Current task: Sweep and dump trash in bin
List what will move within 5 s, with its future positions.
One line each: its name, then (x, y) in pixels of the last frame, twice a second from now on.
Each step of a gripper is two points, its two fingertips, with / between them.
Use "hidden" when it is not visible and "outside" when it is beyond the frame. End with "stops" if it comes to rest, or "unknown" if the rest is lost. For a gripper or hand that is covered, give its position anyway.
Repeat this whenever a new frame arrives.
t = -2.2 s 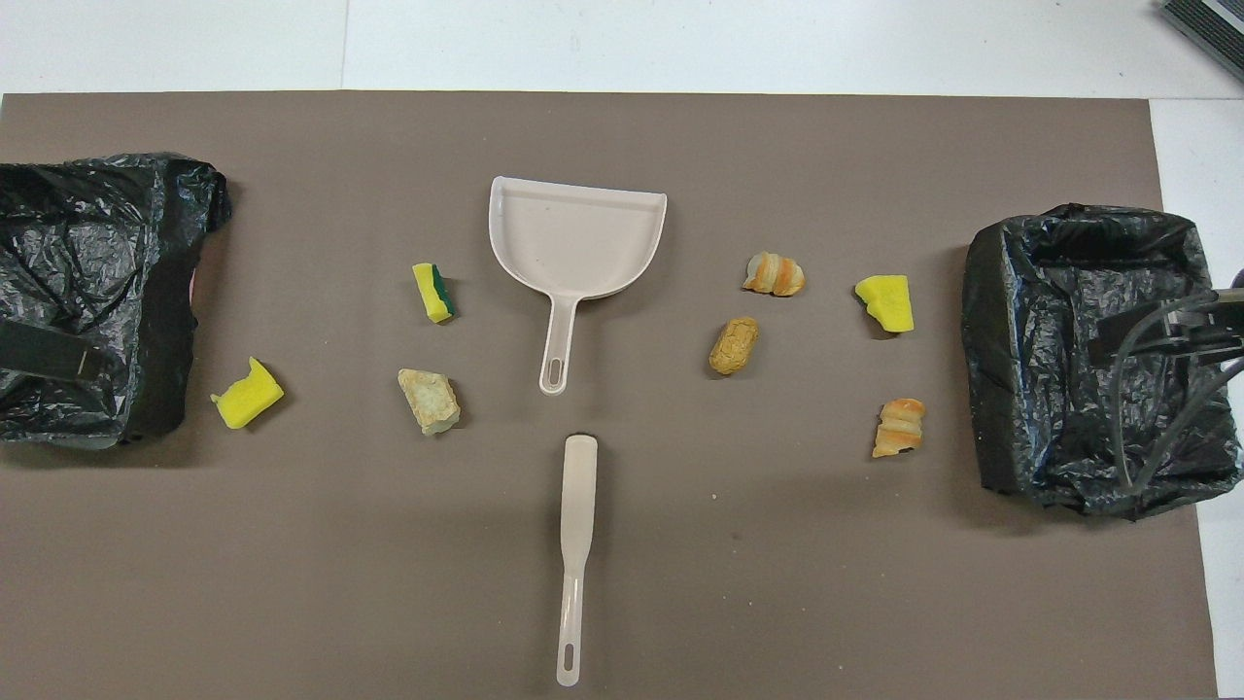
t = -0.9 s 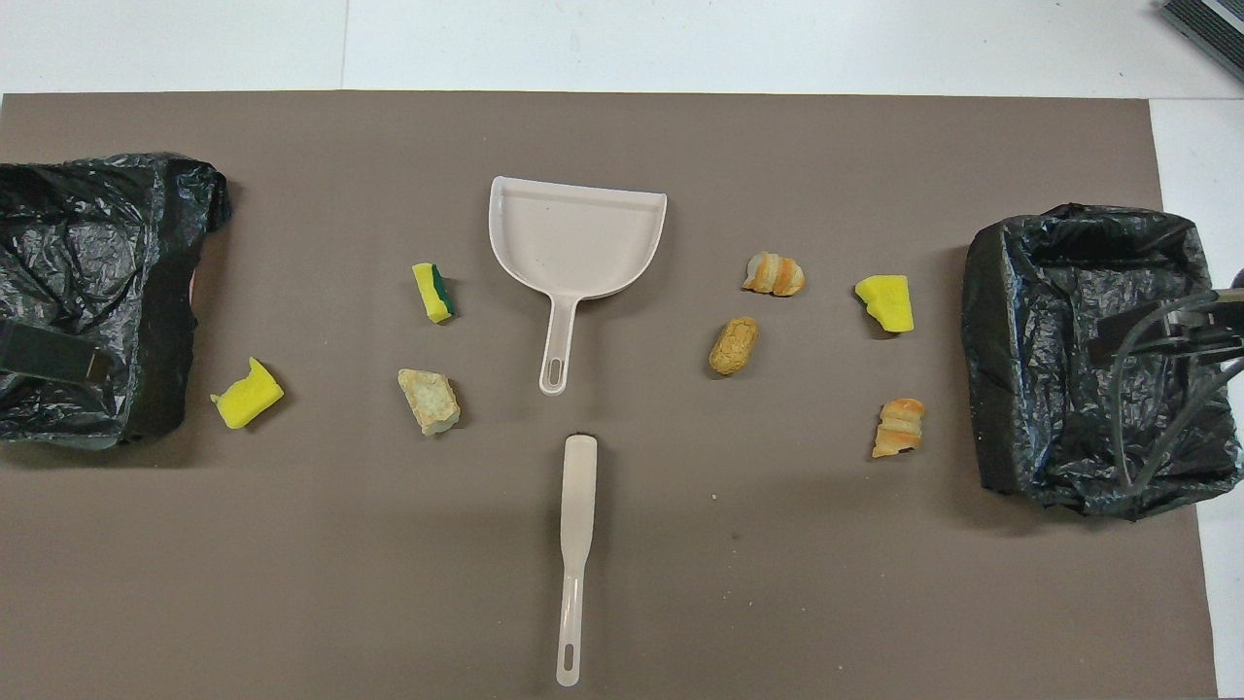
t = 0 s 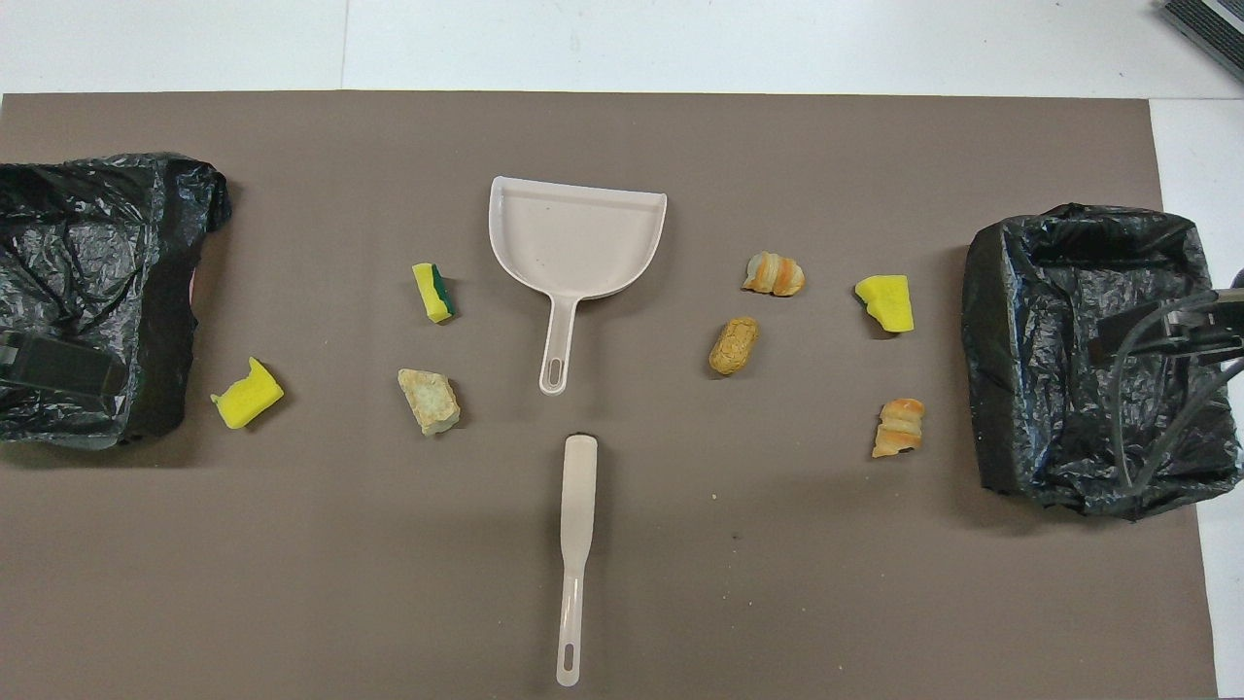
beige hand brush: (575, 550) (575, 550) (575, 550) (575, 550) (575, 550) (575, 550) (575, 550) (575, 550) (575, 552) (571, 559) (557, 568)
robot's left gripper: (109, 378)/outside (139, 388)/(22, 364) (201, 415)/(90, 384) (260, 429)/(154, 398) (385, 456)/(287, 429) (502, 507)/(415, 482) (557, 562)/(478, 532) (596, 602)/(525, 576) (590, 604)/(537, 584) (566, 593)/(546, 586) (552, 604)/(532, 597)

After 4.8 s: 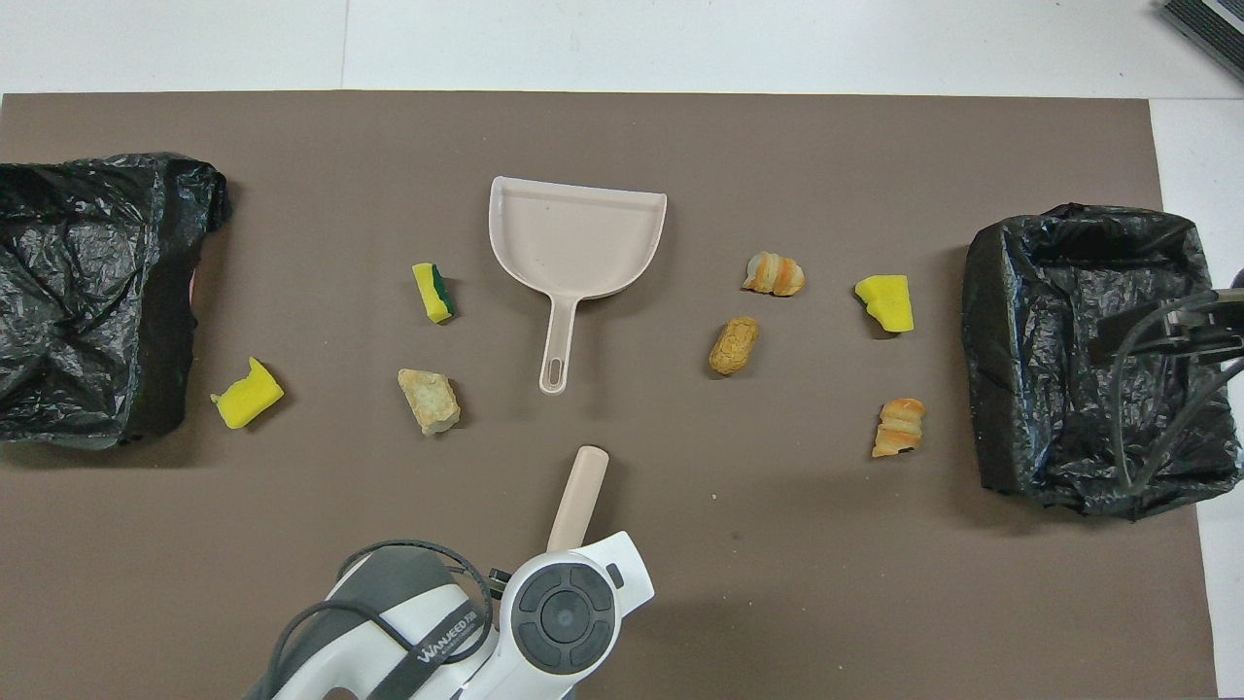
beige hand brush: (562, 564) (528, 562) (451, 531) (343, 484) (249, 448) (217, 449) (260, 450) (352, 447) (360, 434) (353, 436) (348, 429)
yellow sponge piece: (247, 395) (247, 395) (247, 395) (247, 395) (247, 395) (247, 395) (291, 387) (391, 380) (398, 366) stops
pale bread chunk: (428, 401) (428, 401) (428, 401) (428, 401) (428, 401) (428, 401) (428, 401) (433, 393) (445, 378) stops
robot's left gripper: (555, 601)/(535, 594) (536, 611)/(515, 604) (453, 587)/(428, 583) (353, 528)/(327, 529) (249, 477)/(222, 483) (232, 484)/(207, 490) (265, 487)/(241, 492) (392, 491)/(369, 492) (370, 475)/(346, 477) (369, 478)/(344, 479) (356, 469)/(332, 469)
robot's right gripper: (1199, 351)/(1096, 351) (1199, 351)/(1096, 351) (1199, 351)/(1096, 351) (1196, 351)/(1093, 351) (1168, 356)/(1068, 359) (945, 332)/(856, 333) (736, 333)/(657, 322) (614, 344)/(557, 335) (604, 333)/(547, 324) (580, 358)/(531, 353) (573, 343)/(548, 340)

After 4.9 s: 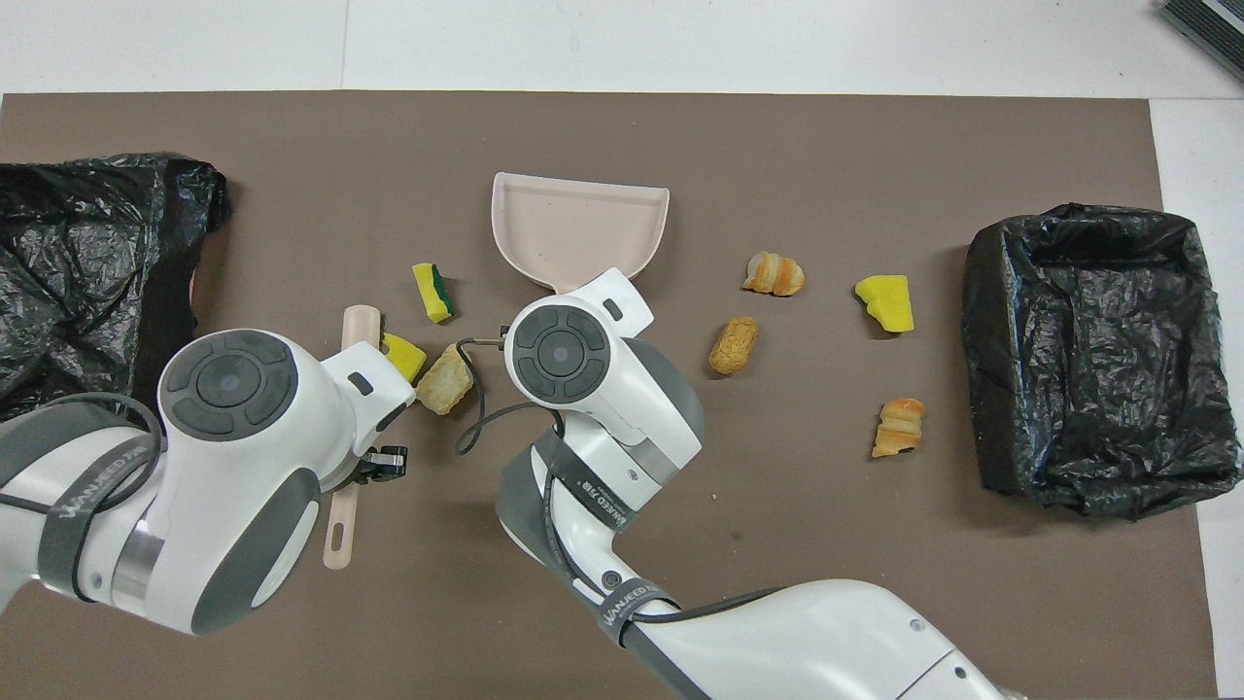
beige dustpan: (577, 249) (579, 249) (623, 238) (643, 268) (641, 351) (641, 369) stops
beige hand brush: (350, 430) (337, 428) (344, 426) (339, 442) (321, 453) (325, 461) (379, 468) (485, 465) (546, 444) (428, 368) (327, 307)
yellow sponge piece: (398, 366) (398, 366) (398, 366) (398, 366) (398, 366) (398, 366) (413, 366) (530, 371) (613, 386) (621, 371) (626, 364)
pale bread chunk: (443, 381) (443, 381) (443, 381) (443, 381) (443, 381) (443, 381) (455, 384) (544, 408) (601, 423) (601, 408) (601, 401)
robot's left gripper: (361, 471)/(337, 470) (343, 468)/(318, 468) (359, 464)/(336, 466) (356, 479)/(333, 483) (348, 487)/(325, 495) (354, 494)/(332, 503) (401, 498)/(379, 503) (504, 507)/(483, 507) (562, 486)/(541, 485) (451, 416)/(429, 417) (342, 349)/(320, 353)
robot's right gripper: (573, 344)/(548, 341) (591, 332)/(552, 329) (645, 319)/(620, 321) (720, 323)/(702, 341) (734, 355)/(728, 379) stops

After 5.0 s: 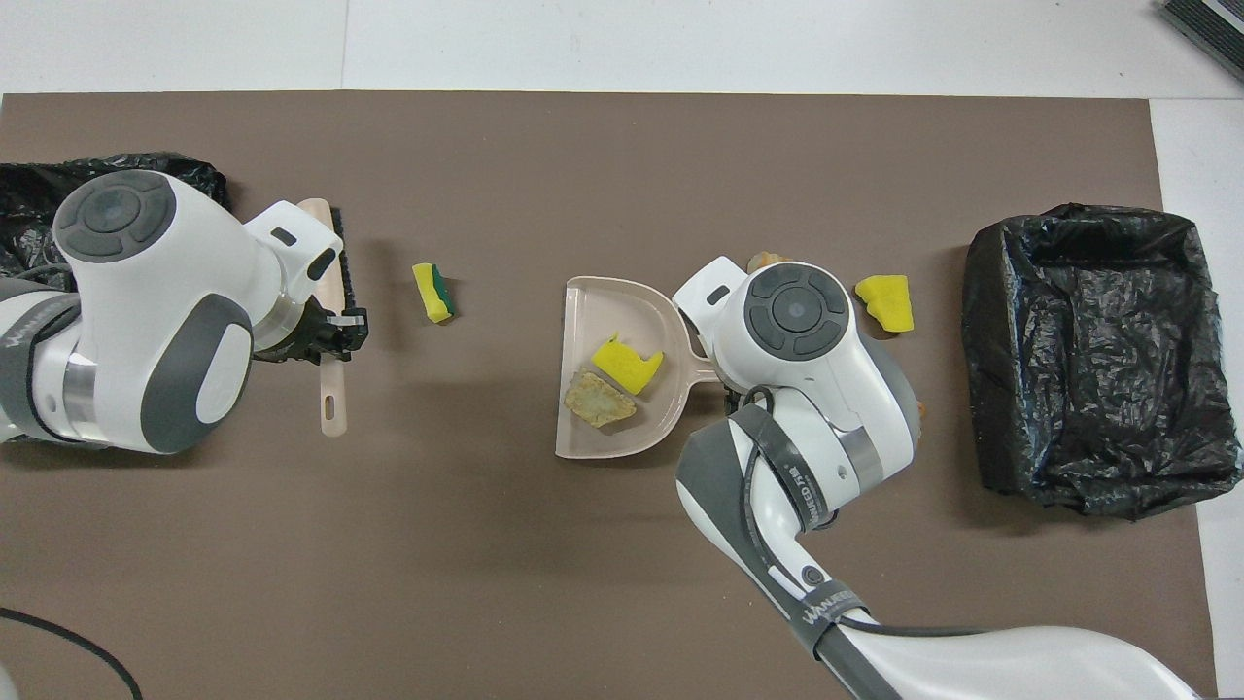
beige hand brush: (327, 307) (342, 320) (447, 380) (532, 401) (530, 395) (537, 402) (576, 442) (578, 535) (565, 592) (543, 618) (562, 549)
yellow sponge piece: (626, 364) (626, 364) (626, 364) (629, 364) (643, 367) (644, 365) (648, 373) (651, 385) (648, 385) (661, 383) (670, 380)
pale bread chunk: (601, 401) (601, 401) (601, 401) (603, 400) (607, 398) (610, 398) (615, 406) (604, 416) (603, 416) (618, 420) (628, 415)
yellow and green sponge piece: (432, 292) (432, 292) (501, 328) (585, 352) (587, 342) (592, 343) (620, 365) (609, 397) (558, 416) (571, 423) (578, 421)
robot's left gripper: (343, 349)/(321, 353) (347, 363)/(326, 364) (446, 420)/(426, 416) (541, 446)/(521, 440) (527, 440)/(506, 436) (540, 438)/(519, 435) (584, 484)/(563, 481) (584, 588)/(562, 587) (571, 645)/(548, 645) (556, 676)/(533, 680) (577, 583)/(555, 588)
robot's right gripper: (732, 358)/(731, 381) (731, 358)/(730, 381) (731, 358)/(730, 382) (732, 358)/(731, 382) (734, 358)/(732, 381) (734, 357)/(732, 380) (734, 357)/(732, 380) (734, 358)/(732, 381) (735, 358)/(732, 381) (745, 352)/(744, 376) (760, 346)/(760, 369)

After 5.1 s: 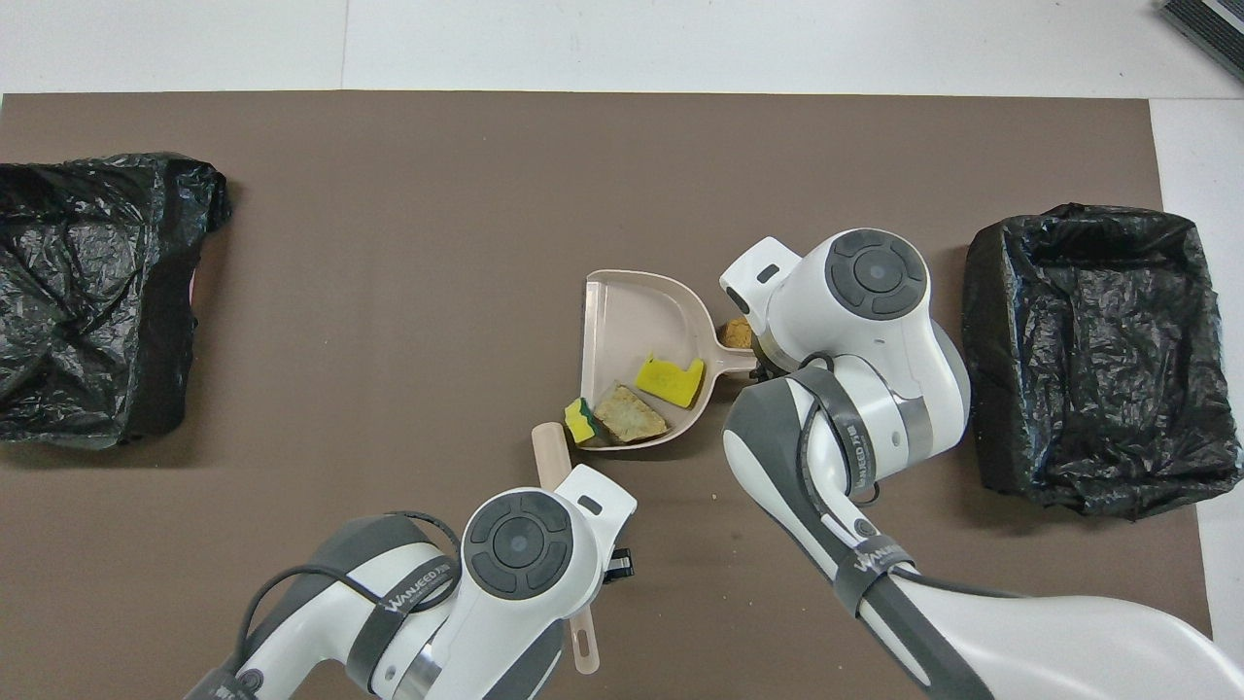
beige dustpan: (655, 360) (648, 355) (645, 359) (645, 352) (675, 327) (801, 333) (946, 352) (1082, 370) (1181, 381) (1221, 350) (1239, 321)
beige hand brush: (566, 539) (612, 509) (596, 559) (589, 614) (596, 632) (592, 634) (591, 637) (594, 640) stops
yellow sponge piece: (671, 379) (666, 336) (661, 332) (663, 327) (695, 300) (815, 299) (952, 308) (1087, 324) (1187, 333) (1176, 305) (1124, 289)
pale bread chunk: (630, 414) (643, 369) (645, 377) (645, 370) (677, 347) (802, 351) (944, 367) (1078, 383) (1177, 393) (1176, 368) (1133, 354)
yellow and green sponge piece: (579, 420) (622, 379) (620, 416) (622, 415) (658, 394) (795, 401) (947, 420) (1084, 436) (1183, 444) (1183, 421) (1146, 405)
robot's left gripper: (586, 575)/(565, 580) (638, 538)/(616, 539) (608, 597)/(586, 599) (599, 646)/(576, 647) (615, 684)/(593, 688) (616, 677)/(594, 681) (607, 693)/(586, 696) (608, 688)/(584, 691) (624, 639)/(567, 646) (614, 519)/(529, 519) (462, 384)/(363, 382)
robot's right gripper: (756, 348)/(755, 372) (747, 349)/(745, 372) (743, 354)/(741, 376) (743, 351)/(741, 374) (785, 323)/(783, 348) (880, 299)/(882, 325) (1037, 308)/(1045, 333) (1230, 338)/(1238, 364) outside outside outside

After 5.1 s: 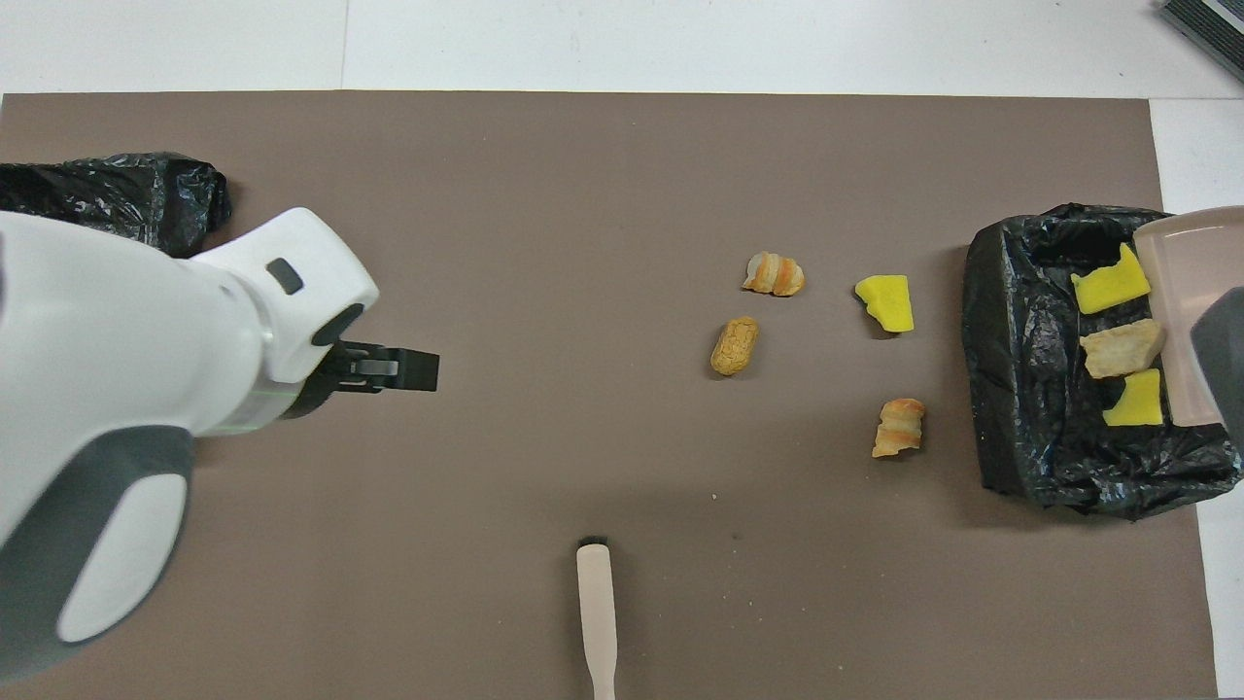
beige dustpan: (1242, 313) (1221, 308) (1140, 309) (1017, 293) (891, 251) (755, 251) (638, 247) (595, 282) stops
pale bread chunk: (1122, 350) (1122, 368) (1128, 379) (1129, 379) hidden (1129, 379) stops
yellow and green sponge piece: (1135, 401) (1143, 412) (1151, 428) (1151, 428) hidden (1151, 428) stops
robot's left gripper: (414, 370)/(311, 365) (246, 343)/(131, 336) (237, 346)/(123, 341) (137, 354)/(18, 353) (104, 343)/outside (99, 347)/outside (126, 352)/(5, 338) (65, 348)/outside (70, 351)/outside (70, 342)/outside (165, 261)/(52, 248)
robot's right gripper: outside outside outside (1161, 304)/(1152, 332) (983, 332)/(959, 348) (796, 343)/(770, 346) (653, 332)/(628, 332) (612, 357)/(577, 356) (644, 377)/(566, 376) (670, 478)/(585, 476) (661, 626)/(577, 624)

